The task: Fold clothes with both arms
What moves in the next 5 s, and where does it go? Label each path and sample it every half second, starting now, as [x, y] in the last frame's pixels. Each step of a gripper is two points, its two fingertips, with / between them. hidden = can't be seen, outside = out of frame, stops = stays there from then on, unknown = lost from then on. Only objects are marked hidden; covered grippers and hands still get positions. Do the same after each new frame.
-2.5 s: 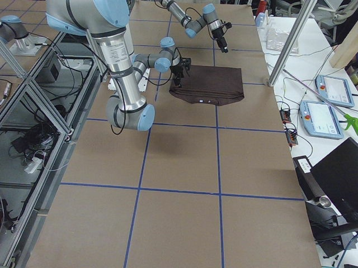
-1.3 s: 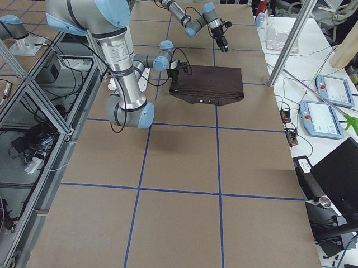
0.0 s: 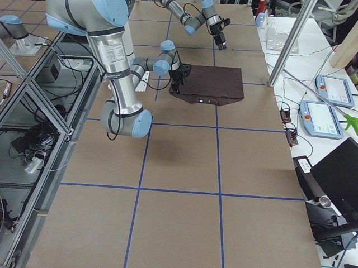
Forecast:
robot's left gripper: [221, 51]/[225, 50] [222, 51]/[225, 50] [221, 51]/[225, 50] [221, 51]/[225, 50] [221, 51]/[224, 50] [220, 51]/[224, 50] [203, 50]/[207, 50] [181, 57]/[184, 59] [175, 62]/[178, 65] [174, 66]/[175, 68] [174, 66]/[174, 66]
robot's right gripper: [182, 85]/[178, 94] [180, 84]/[174, 91] [178, 87]/[172, 93] [176, 90]/[171, 95] [174, 91]/[172, 94] [174, 89]/[173, 90] [172, 86]/[172, 86] stops

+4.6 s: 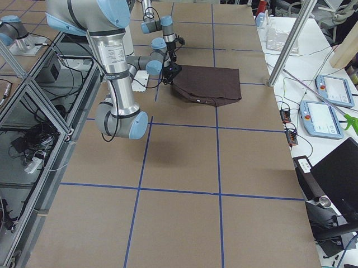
dark brown T-shirt: [206, 84] [204, 83] [202, 83] [203, 83] [205, 83] [208, 83] [210, 83] [212, 84] stops
robot's left gripper: [174, 67]/[175, 67] [174, 64]/[174, 64] [170, 52]/[170, 52] [179, 47]/[179, 47] [202, 49]/[202, 49] [219, 58]/[219, 58] [229, 49]/[231, 51] [221, 42]/[225, 44] [216, 29]/[216, 33] [222, 5]/[219, 10] outside/[214, 2]
robot's right gripper: [172, 84]/[172, 85] [172, 83]/[172, 84] [167, 76]/[167, 76] [183, 68]/[183, 69] [206, 72]/[206, 72] [224, 81]/[224, 81] [242, 73]/[237, 81] [246, 71]/[239, 81] [243, 93]/[238, 105] [247, 119]/[248, 134] [225, 133]/[227, 150]

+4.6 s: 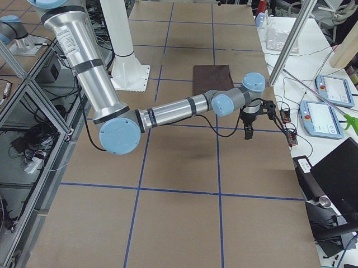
robot's left gripper: [221, 1]/[219, 6] outside/[211, 1] outside/[207, 0] outside outside/[205, 0] outside/[205, 1] outside/[204, 1] outside/[204, 1] outside/[204, 1] outside outside
robot's right gripper: [244, 124]/[246, 139] [221, 134]/[222, 151] [216, 135]/[218, 151] [213, 133]/[215, 150] [211, 133]/[212, 149] [209, 134]/[211, 150] [205, 141]/[206, 158] [202, 153]/[200, 171] [202, 152]/[200, 170] [203, 147]/[201, 165] [206, 143]/[205, 161]

